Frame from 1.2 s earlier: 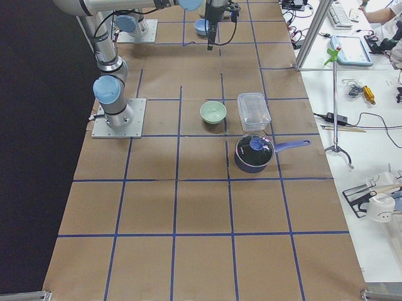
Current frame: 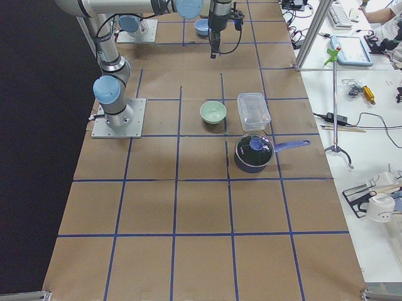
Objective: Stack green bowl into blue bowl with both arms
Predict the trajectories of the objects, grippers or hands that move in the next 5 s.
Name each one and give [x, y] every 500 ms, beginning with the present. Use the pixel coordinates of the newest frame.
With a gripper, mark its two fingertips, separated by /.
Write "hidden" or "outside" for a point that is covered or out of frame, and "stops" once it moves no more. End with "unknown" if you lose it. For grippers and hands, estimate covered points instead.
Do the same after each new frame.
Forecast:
green bowl: [213, 112] [213, 112] [213, 112] [213, 112] [213, 112] [214, 110] [216, 104] [219, 98] [222, 88] [226, 75] [227, 63]
blue bowl: [203, 27] [203, 27] [203, 27] [207, 29] [214, 32] [218, 38] [219, 48] [220, 59] [220, 63] stops
left gripper: [213, 58]/[213, 55] [213, 84]/[213, 80] [213, 109]/[213, 105] [212, 122]/[212, 118] [212, 124]/[212, 121] [212, 123]/[212, 120] [216, 116]/[216, 113] [219, 110]/[219, 107] [222, 99]/[222, 96] [226, 85]/[226, 83] [225, 72]/[225, 70]
right gripper: outside outside [207, 37]/[207, 34] [210, 38]/[210, 35] [215, 39]/[215, 37] [219, 45]/[219, 42] [219, 55]/[219, 52] [219, 65]/[219, 63] [220, 60]/[220, 57] [221, 46]/[221, 43] outside

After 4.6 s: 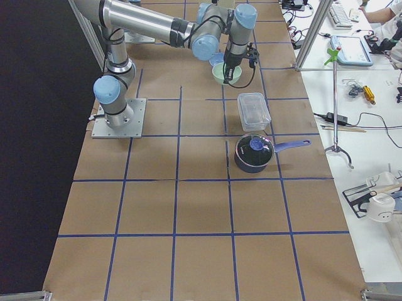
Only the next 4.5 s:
green bowl: [227, 73] [227, 61] [227, 49] [224, 54] [221, 59] stops
left gripper: [226, 83]/[226, 81] [225, 71]/[225, 68] [223, 58]/[223, 55] [220, 62]/[220, 60] [219, 62]/[219, 60] [221, 56]/[221, 53] [218, 52]/[219, 50] [214, 50]/[214, 48] [210, 49]/[211, 47] [209, 50]/[210, 48]

